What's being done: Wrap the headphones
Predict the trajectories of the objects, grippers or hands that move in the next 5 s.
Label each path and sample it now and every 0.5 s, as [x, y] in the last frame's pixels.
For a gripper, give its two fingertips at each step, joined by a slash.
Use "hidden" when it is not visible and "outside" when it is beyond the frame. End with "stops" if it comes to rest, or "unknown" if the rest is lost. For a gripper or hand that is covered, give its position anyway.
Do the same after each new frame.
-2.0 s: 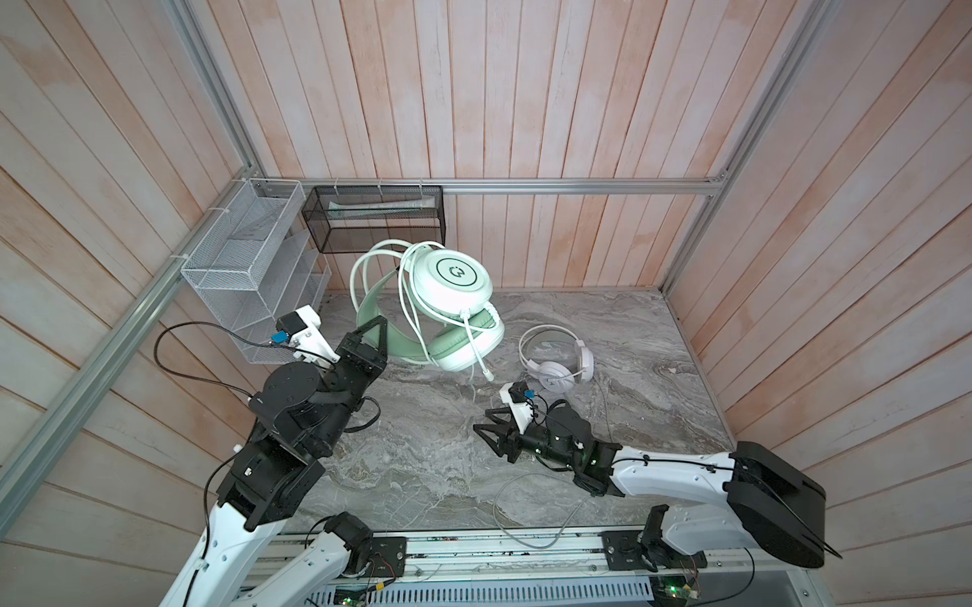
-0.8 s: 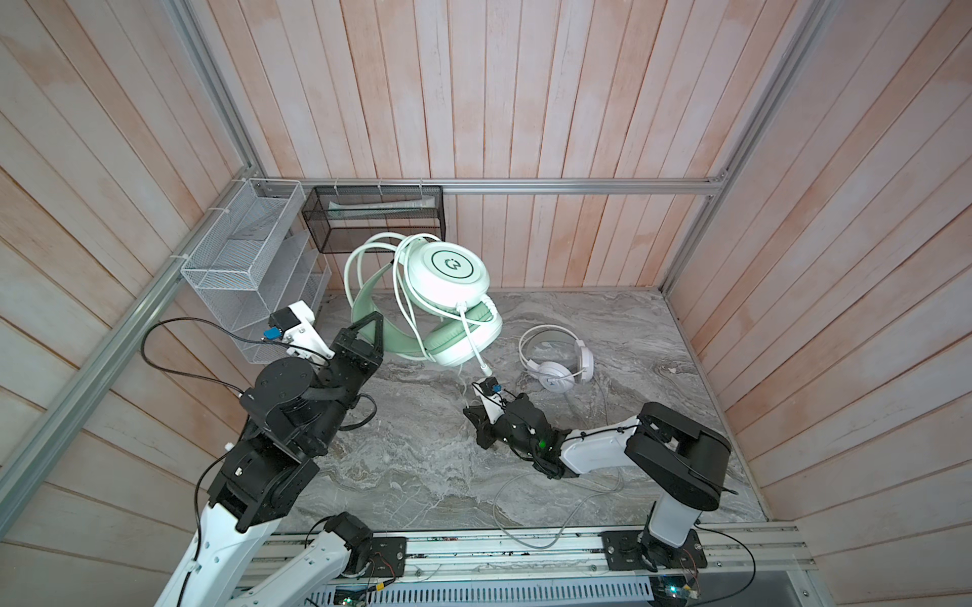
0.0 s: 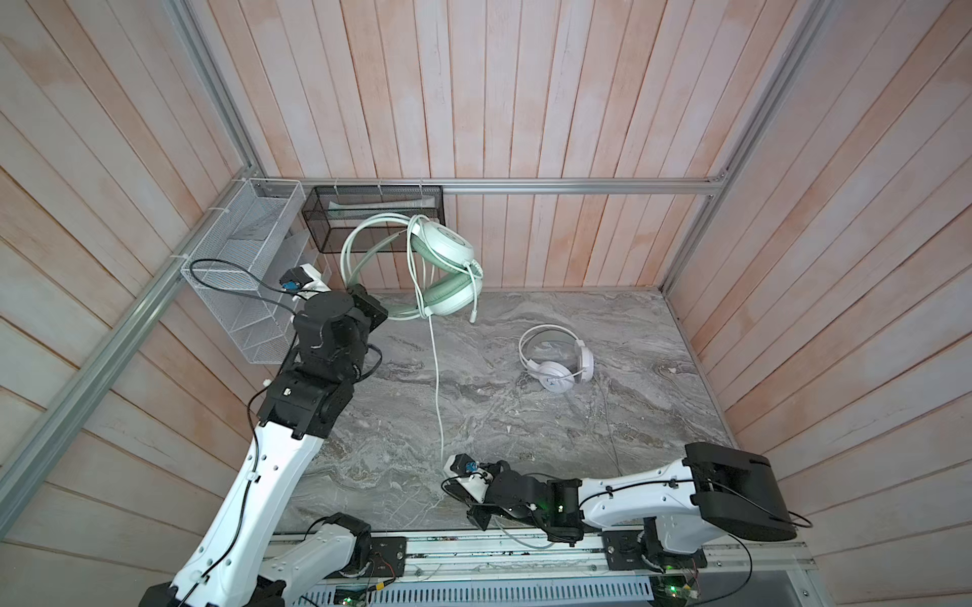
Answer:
mint green wired headphones: [413, 269] [418, 312] [429, 361] [441, 405] [445, 411] [447, 404] [452, 383] [456, 363] [454, 359] stops
left gripper: [381, 307]/[387, 314] [390, 333]/[396, 342] [398, 370]/[403, 381] [403, 403]/[408, 419] [399, 398]/[404, 420] [396, 382]/[400, 409] [401, 367]/[401, 388] [406, 352]/[403, 367] stops
right gripper: [442, 484]/[447, 476] [435, 481]/[440, 475] [458, 435]/[462, 429] [490, 366]/[493, 360] [498, 353]/[502, 347] [501, 358]/[505, 351] [505, 378]/[508, 369] [509, 399]/[512, 387] [502, 412]/[512, 387] [486, 429]/[495, 409] [484, 420]/[495, 402]

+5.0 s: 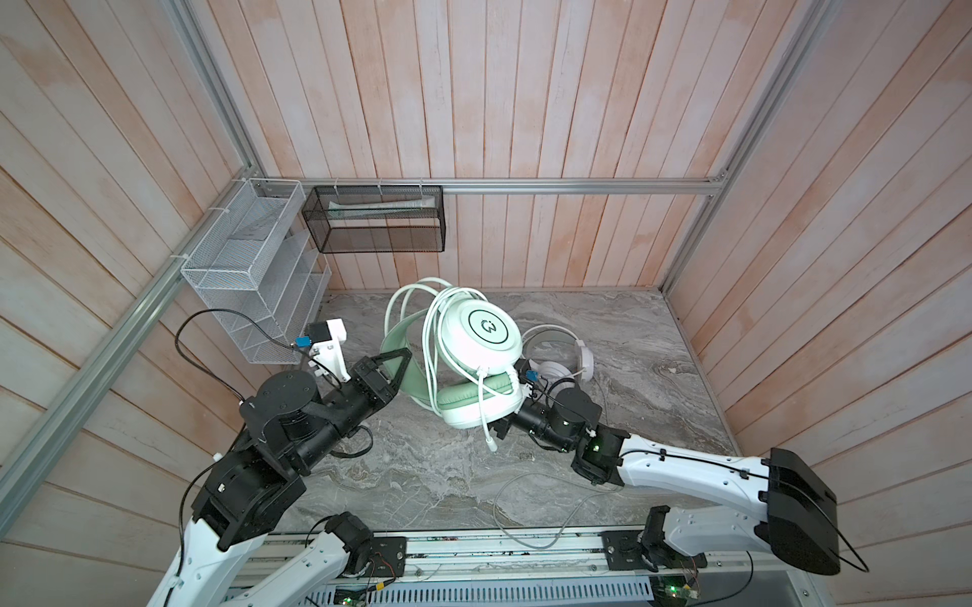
mint green wired headphones: [456, 354] [452, 355] [452, 357] [450, 357] [451, 357] [450, 358] [448, 343] [443, 336] [433, 347] [437, 393] [443, 414]
left gripper: [409, 349]/[407, 363] [406, 349]/[405, 364] [406, 351]/[405, 366] [404, 351]/[403, 366] [406, 353]/[404, 366] [405, 354]/[403, 367] [400, 344]/[400, 358] [397, 343]/[400, 356] [397, 357]/[402, 367] [404, 394]/[409, 409] [401, 406]/[406, 424]
right gripper: [484, 420]/[495, 402] [483, 411]/[493, 397] [481, 411]/[491, 397] [479, 419]/[490, 402] [480, 422]/[491, 406] [481, 414]/[489, 405] [463, 422]/[468, 417] [432, 459]/[437, 454] [404, 515]/[409, 509] [445, 450]/[450, 442] [481, 369]/[486, 362]

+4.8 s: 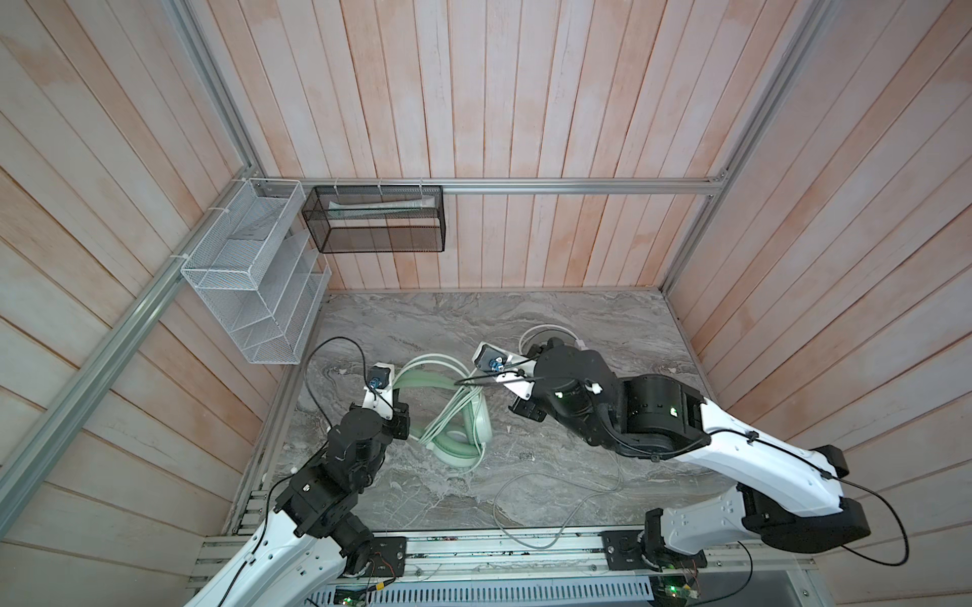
mint green wired headphones: [443, 413] [442, 417] [454, 425] [458, 420] [463, 417] [456, 403] [453, 394] [452, 394] [446, 393] stops
left gripper: [406, 410]/[410, 426] [392, 398]/[396, 420] [399, 392]/[395, 413] [405, 387]/[402, 408] [412, 387]/[407, 405] [408, 393]/[411, 412] [412, 399]/[419, 415] [416, 403]/[423, 417] [412, 404]/[420, 416] [412, 402]/[420, 416] [409, 395]/[421, 416]
right gripper: [478, 378]/[483, 370] [486, 351]/[491, 344] [510, 398]/[500, 369] [525, 373]/[529, 355] [541, 357]/[560, 344] [553, 372]/[577, 358] [560, 382]/[587, 365] stops

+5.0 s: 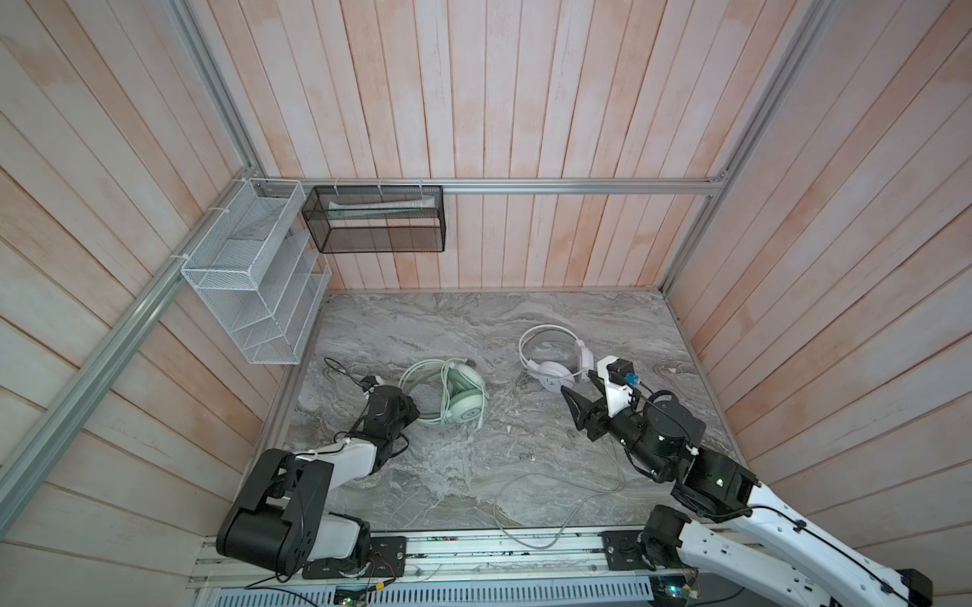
white wired headphones: [556, 360] [556, 360] [556, 360] [556, 360] [556, 360] [556, 360] [556, 360] [556, 360] [556, 361] [551, 369] [541, 384]
left gripper: [409, 395]/[421, 416] [400, 378]/[412, 403] [392, 361]/[404, 391] [409, 361]/[419, 391] [433, 364]/[439, 393] [494, 331]/[499, 357] [526, 323]/[527, 348] [539, 332]/[535, 355] [538, 344]/[533, 363] [530, 353]/[525, 370] [521, 363]/[515, 373]
right gripper: [560, 387]/[588, 370] [569, 390]/[596, 378] [577, 394]/[604, 385] [586, 394]/[615, 390] stops

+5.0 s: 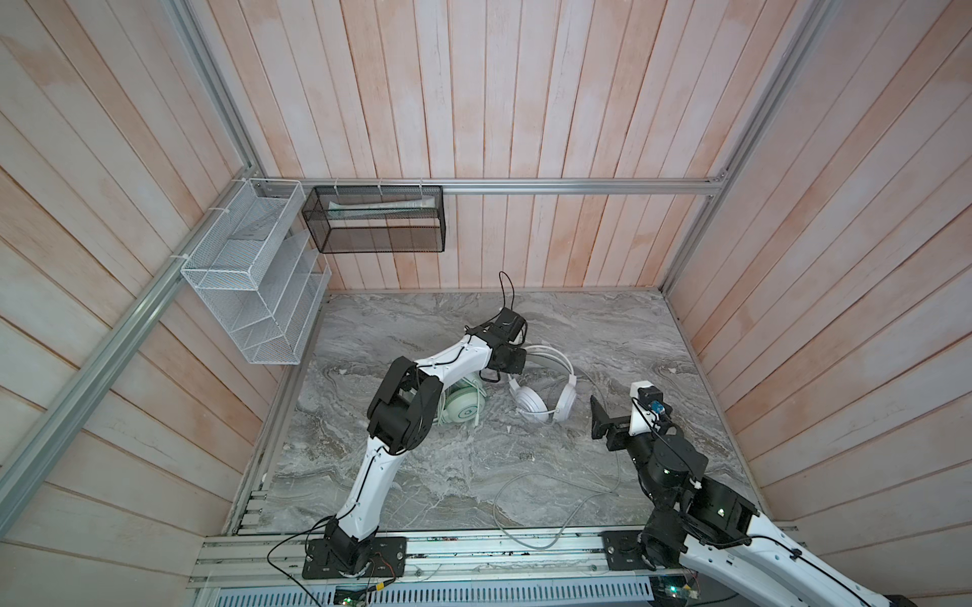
white wired headphones: [541, 384] [545, 386] [554, 392] [566, 410] [562, 419] [559, 420] [559, 420] [559, 420] [559, 420] [558, 420] [554, 407]
left gripper: [521, 363]/[515, 373] [522, 374]/[516, 385] [533, 381]/[526, 393] [556, 395]/[547, 408] [556, 405]/[547, 417] [560, 405]/[548, 423] [548, 373]/[550, 399] [551, 384]/[545, 408] [541, 398]/[533, 419] [538, 399]/[531, 415] [536, 386]/[529, 400]

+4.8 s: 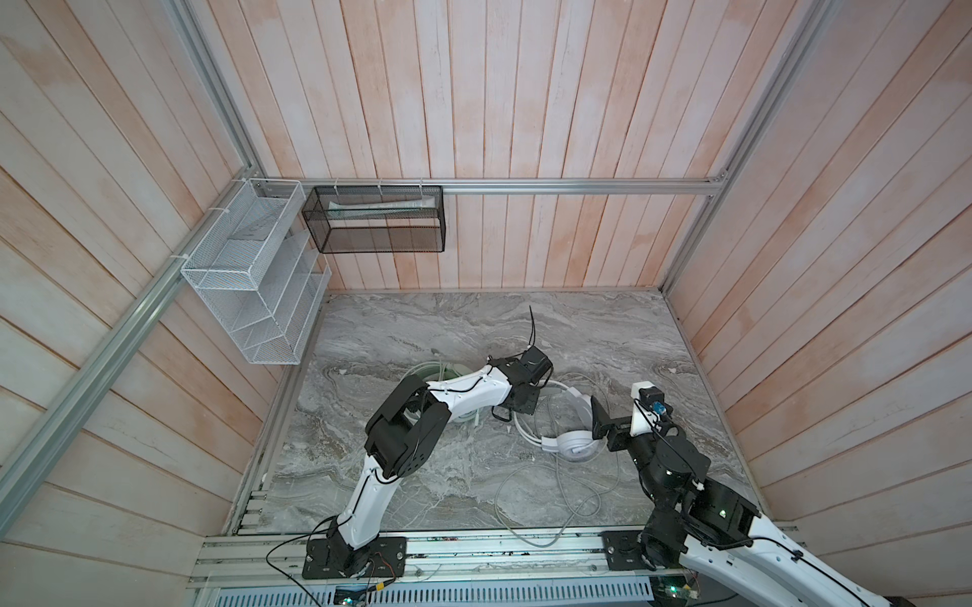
white wired headphones: [557, 420] [550, 387] [533, 360] [517, 328] [500, 319] [483, 318] [474, 322] [472, 324] [469, 325] [466, 336] [474, 352]
left gripper: [536, 399]/[530, 413] [535, 366]/[528, 381] [491, 357]/[491, 372] [469, 329]/[471, 346] [451, 320]/[450, 338] [439, 323]/[434, 339] [433, 328]/[427, 343] [431, 331]/[425, 346] [428, 334]/[423, 348] [426, 345]/[422, 359] [433, 358]/[428, 371]
right gripper: [591, 396]/[621, 395] [592, 396]/[623, 395] [597, 395]/[627, 395] [592, 394]/[624, 392] [576, 395]/[612, 388] [552, 400]/[587, 388] [532, 398]/[558, 386] [525, 383]/[544, 374] [517, 380]/[527, 373] [499, 411]/[506, 404] [480, 426]/[486, 420]

